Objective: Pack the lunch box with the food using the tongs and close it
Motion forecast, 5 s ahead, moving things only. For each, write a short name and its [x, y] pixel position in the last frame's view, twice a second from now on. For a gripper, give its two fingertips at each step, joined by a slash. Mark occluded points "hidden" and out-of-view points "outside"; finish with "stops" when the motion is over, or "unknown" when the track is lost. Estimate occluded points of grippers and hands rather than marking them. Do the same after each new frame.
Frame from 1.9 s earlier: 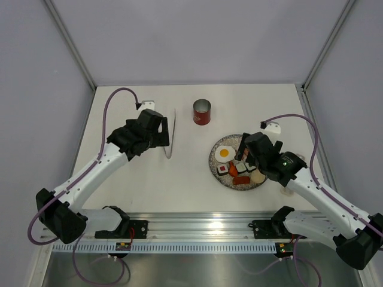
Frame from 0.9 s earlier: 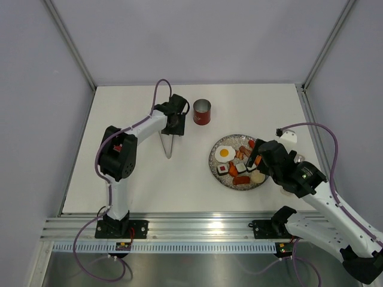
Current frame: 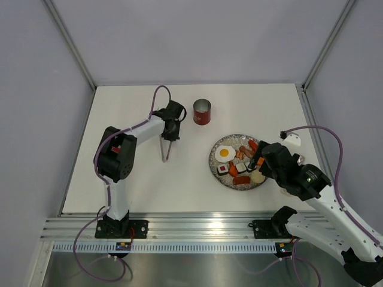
metal tongs: [168, 135] [178, 155] [184, 162] [185, 165] [185, 165] [185, 165] [185, 164] [184, 165] [179, 166] [185, 156] [185, 156]
robot's left gripper: [173, 140]/[173, 140] [184, 165]/[184, 165] [186, 170]/[187, 170] [177, 163]/[195, 172] [171, 167]/[190, 174] [171, 168]/[189, 174] [177, 167]/[188, 170] [175, 167]/[190, 171] [177, 169]/[180, 170] [183, 155]/[187, 156] [182, 158]/[188, 161]

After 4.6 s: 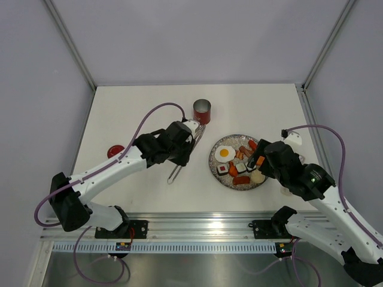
metal tongs: [187, 154] [184, 157] [194, 162] [200, 167] [202, 169] [203, 171] [204, 171] [204, 171] [200, 165] [197, 149] [194, 132]
sushi roll with red centre: [223, 169] [223, 169] [223, 169] [223, 169] [223, 169] [223, 169] [223, 169] [222, 169] [219, 162] [214, 141] [208, 124]
robot's left gripper: [183, 157]/[188, 159] [182, 159]/[188, 162] [191, 163]/[196, 167] [195, 168]/[201, 175] [195, 168]/[203, 177] [196, 169]/[204, 178] [197, 169]/[205, 179] [198, 172]/[204, 178] [196, 171]/[201, 177] [189, 144]/[196, 148] [186, 119]/[193, 120]

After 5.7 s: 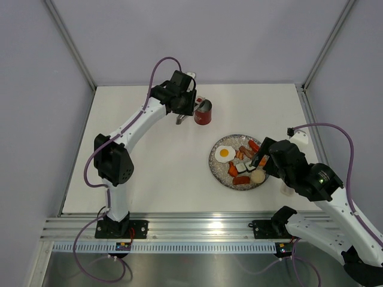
metal tongs: [191, 110] [193, 110] [194, 111] [194, 111] [193, 112] [198, 129] [208, 155] [212, 167] [215, 176] [216, 178] [218, 181]
robot's left gripper: [185, 112]/[192, 113] [188, 112]/[195, 113] [189, 113]/[196, 114] [188, 113]/[197, 114] [191, 115]/[193, 116] [197, 129]/[199, 129] [209, 169]/[211, 170] [212, 175]/[217, 177] [209, 178]/[219, 181] [210, 180]/[222, 184] [213, 185]/[222, 189]
robot's right gripper: [254, 157]/[276, 166] [254, 157]/[276, 166] [254, 157]/[276, 166] [254, 157]/[276, 166] [255, 158]/[277, 167] [256, 158]/[277, 168] [258, 161]/[280, 171] stops

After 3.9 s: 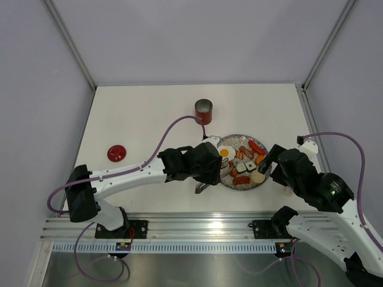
metal tongs: [214, 175] [216, 178] [217, 180] [218, 181] [213, 176] [212, 150] [206, 130] [201, 122] [197, 115] [194, 111] [198, 118]
orange chicken drumstick: [233, 170] [232, 169] [231, 169] [230, 168] [225, 163] [224, 133] [216, 114] [209, 109] [203, 105] [205, 108] [206, 110]
robot's left gripper: [210, 177]/[219, 180] [210, 180]/[221, 183] [212, 184]/[223, 188] [213, 184]/[220, 186] [210, 181]/[217, 184] [212, 157]/[219, 160] [196, 122]/[202, 122] [193, 117]/[199, 116] [193, 117]/[199, 117] [190, 116]/[199, 116] [198, 116]/[198, 116]

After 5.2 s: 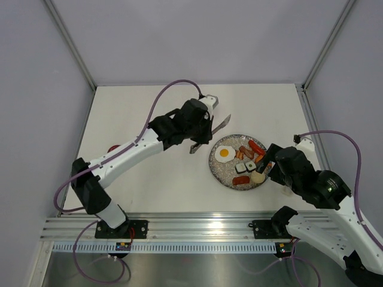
metal tongs: [211, 134] [217, 155] [217, 153] [218, 153] [218, 152] [212, 157] [216, 158] [219, 160] [222, 162] [222, 162] [210, 130]
fried egg: [224, 154] [225, 153] [226, 153] [225, 155] [223, 156] [219, 162] [219, 162] hidden hidden hidden [219, 162]
striped bacon piece: hidden hidden hidden hidden [232, 154] [232, 157] [232, 157] [232, 156] [232, 156] [231, 154] [217, 118]
robot's left gripper: [210, 136]/[211, 136] [216, 157]/[217, 158] [217, 156]/[219, 157] [223, 150]/[225, 150] [220, 155]/[221, 155] [211, 162]/[213, 163] [214, 163]/[218, 165] [215, 161]/[223, 163] [218, 166]/[227, 169] [219, 168]/[225, 169] [215, 134]/[220, 135]

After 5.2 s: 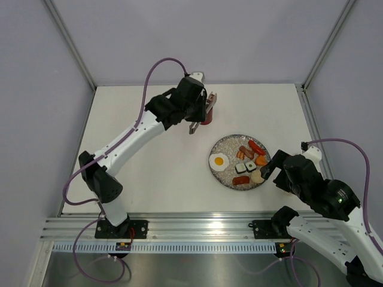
metal tongs: [203, 113] [198, 111] [196, 114] [196, 112] [209, 113] [219, 155] [226, 161] [227, 160] [229, 161] [230, 161] [227, 157]
striped bacon piece: [210, 100] [205, 100] [203, 106] [203, 108] hidden [203, 110] hidden hidden hidden hidden hidden
robot's left gripper: [201, 116]/[206, 116] [196, 113]/[201, 113] [194, 117]/[199, 118] [193, 115]/[200, 115] [205, 111]/[210, 113] [216, 156]/[223, 160] [220, 161]/[229, 166] [220, 161]/[230, 165] [223, 162]/[233, 166] [224, 164]/[231, 167] [219, 159]/[225, 162]

